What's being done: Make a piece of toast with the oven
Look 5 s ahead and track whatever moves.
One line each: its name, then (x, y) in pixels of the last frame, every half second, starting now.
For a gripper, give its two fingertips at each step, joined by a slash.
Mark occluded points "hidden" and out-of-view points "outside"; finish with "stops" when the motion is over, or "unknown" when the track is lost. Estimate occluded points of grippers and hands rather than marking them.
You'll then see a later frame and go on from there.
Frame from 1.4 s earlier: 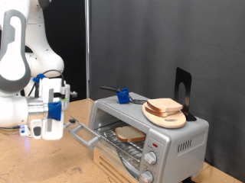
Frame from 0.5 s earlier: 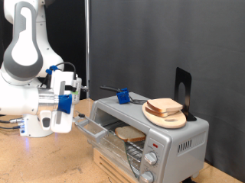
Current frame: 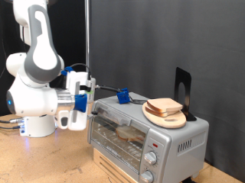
gripper: (96, 111)/(99, 93) (99, 109)/(101, 92) (87, 110)/(90, 91) (76, 113)/(80, 93) (79, 110)/(82, 89) (77, 124)/(81, 101) (85, 129)/(87, 106) (104, 149)/(107, 126) (110, 171)/(113, 149) (111, 175)/(114, 154) (121, 170)/(124, 150)

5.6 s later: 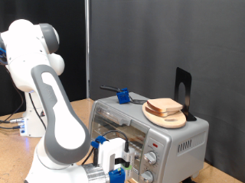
gripper: (133, 181)/(136, 160) outside/(136, 162) outside/(142, 164) outside/(143, 164) outside/(142, 167) outside/(144, 172) outside/(145, 168) outside/(144, 166) outside/(144, 166) outside/(146, 168) outside/(146, 172)

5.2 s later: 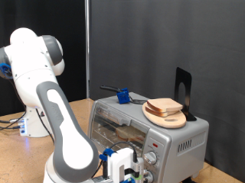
gripper: (145, 181)/(145, 175) (143, 181)/(143, 180) (142, 181)/(142, 181) outside (143, 181)/(143, 181) outside/(144, 173) outside/(144, 170) outside/(148, 170) outside/(148, 170) outside/(149, 172) (148, 181)/(149, 175)

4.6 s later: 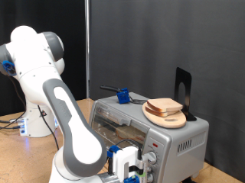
gripper: (148, 181)/(149, 174) (148, 181)/(149, 175) (147, 181)/(148, 175) (145, 181)/(148, 176) (140, 176)/(144, 171) (141, 181)/(145, 171) outside/(145, 167) (140, 180)/(142, 163) (140, 180)/(142, 163) (140, 180)/(143, 162) outside/(137, 165)

